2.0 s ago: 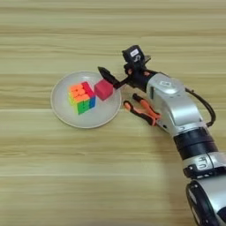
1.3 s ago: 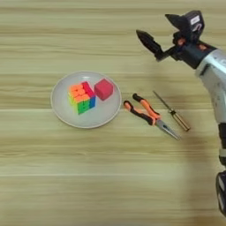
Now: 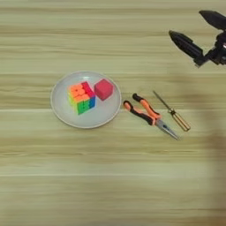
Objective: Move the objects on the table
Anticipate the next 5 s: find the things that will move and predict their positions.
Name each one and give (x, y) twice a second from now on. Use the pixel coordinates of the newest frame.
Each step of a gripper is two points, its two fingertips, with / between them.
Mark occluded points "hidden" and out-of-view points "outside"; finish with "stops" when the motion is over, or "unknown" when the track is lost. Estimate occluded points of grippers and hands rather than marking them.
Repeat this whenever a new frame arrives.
orange and black pliers: (149, 115) (149, 115) (149, 115) (149, 115) (149, 115) (149, 114) (149, 113) (147, 109) (143, 99) (138, 90) (130, 94)
black robot gripper: (169, 31)/(199, 12) (153, 73)/(173, 52) (144, 91)/(163, 69) (136, 108)/(153, 87) (129, 121)/(144, 101) (130, 117)/(143, 100) (130, 113)/(142, 100) (129, 107)/(140, 95) (126, 100)/(138, 84) (122, 92)/(135, 73) (115, 99)/(126, 77)

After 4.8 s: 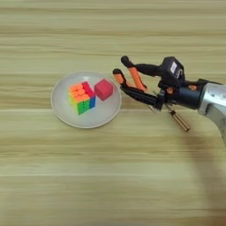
orange and black pliers: (136, 84) (122, 110) (112, 133) (109, 149) (108, 156) stops
black robot gripper: (120, 87)/(134, 66) (107, 117)/(115, 93) (98, 143)/(101, 116) (94, 160)/(95, 134) (91, 169)/(93, 141) (89, 173)/(91, 141) (89, 154)/(92, 119) (101, 123)/(109, 90) (124, 85)/(138, 56) (153, 58)/(173, 31) (163, 59)/(185, 36)

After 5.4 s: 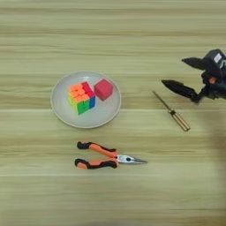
gold-handled screwdriver: (173, 112) (173, 112) (173, 112) (173, 112) (171, 112) (170, 112) (159, 107) (148, 103) (143, 116) (141, 131) (139, 139)
black robot gripper: (161, 81)/(182, 60) (161, 104)/(179, 86) (157, 113)/(173, 95) (157, 114)/(168, 102) (158, 112)/(165, 104) (160, 108)/(163, 105) (148, 105)/(151, 100) (137, 102)/(139, 96) (132, 117)/(133, 110) (130, 134)/(130, 126) (129, 143)/(127, 136)

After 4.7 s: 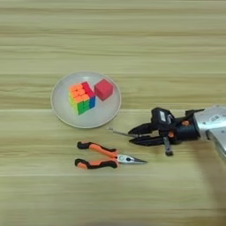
gold-handled screwdriver: (139, 136) (139, 141) stops
Rubik's cube: (82, 98) (82, 98) (82, 98) (82, 98) (82, 98) (82, 98) (82, 98) (82, 98) (82, 98) (80, 98) (77, 98)
black robot gripper: (129, 141)/(128, 133) (128, 145)/(127, 137) (126, 144)/(126, 132) (125, 141)/(125, 118) (120, 129)/(124, 97) (107, 115)/(117, 84) (93, 106)/(108, 79) (79, 107)/(96, 84) (71, 109)/(89, 88) (69, 107)/(85, 88) (70, 103)/(83, 87)

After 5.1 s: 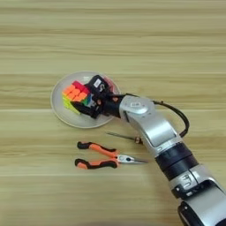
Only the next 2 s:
Rubik's cube: (77, 97) (78, 94) (90, 70) (112, 68) (133, 66)
black robot gripper: (71, 102)/(82, 87) (72, 98)/(84, 83) (84, 74)/(99, 59) (105, 70)/(121, 58) (127, 66)/(143, 57)

